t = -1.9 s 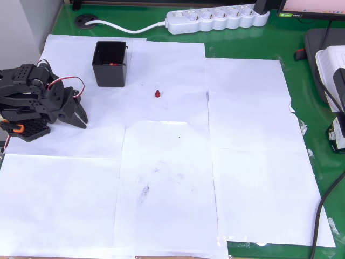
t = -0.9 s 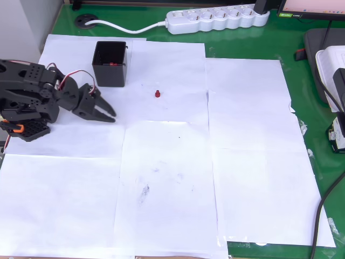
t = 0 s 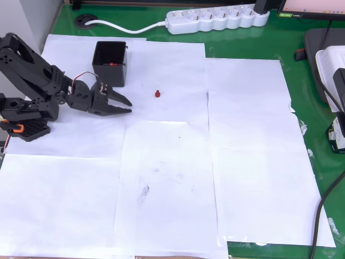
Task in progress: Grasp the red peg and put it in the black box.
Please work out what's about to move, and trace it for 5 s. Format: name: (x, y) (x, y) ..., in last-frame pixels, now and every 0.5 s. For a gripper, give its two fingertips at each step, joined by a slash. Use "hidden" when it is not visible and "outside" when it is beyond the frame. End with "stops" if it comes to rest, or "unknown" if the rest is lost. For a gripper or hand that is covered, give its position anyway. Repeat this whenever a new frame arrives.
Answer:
black robot gripper: (131, 111)/(132, 105) (132, 103)/(132, 98) (141, 101)/(140, 95) (148, 103)/(143, 87) (153, 103)/(145, 81) (158, 103)/(148, 80) (162, 101)/(152, 79) (161, 101)/(152, 79) (161, 100)/(151, 77) (160, 98)/(150, 76) (160, 98)/(152, 80)

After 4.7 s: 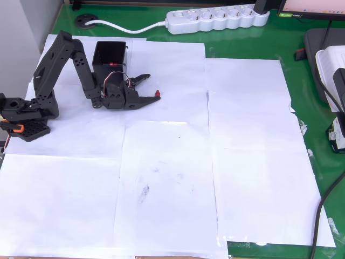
red peg: (157, 94) (158, 94) (158, 94) (157, 90) (147, 82) (133, 68) (121, 55) (119, 57) (118, 59) hidden hidden
black robot gripper: (160, 98)/(149, 76) (160, 98)/(153, 83) (160, 98)/(157, 90) (159, 94)/(157, 87) (148, 86)/(148, 79) (133, 72)/(133, 66) (122, 58)/(121, 49) (121, 57)/(118, 43) (120, 55)/(115, 38) (120, 54)/(114, 30) (119, 57)/(118, 47)

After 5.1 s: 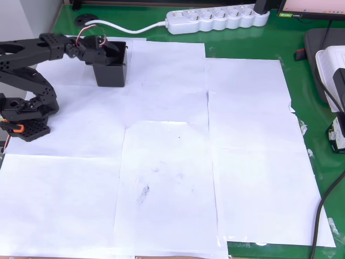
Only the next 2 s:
black robot gripper: (119, 58)/(119, 52) (107, 36)/(108, 28) (104, 95)/(106, 88) (85, 117)/(86, 112) (88, 119)/(89, 113)

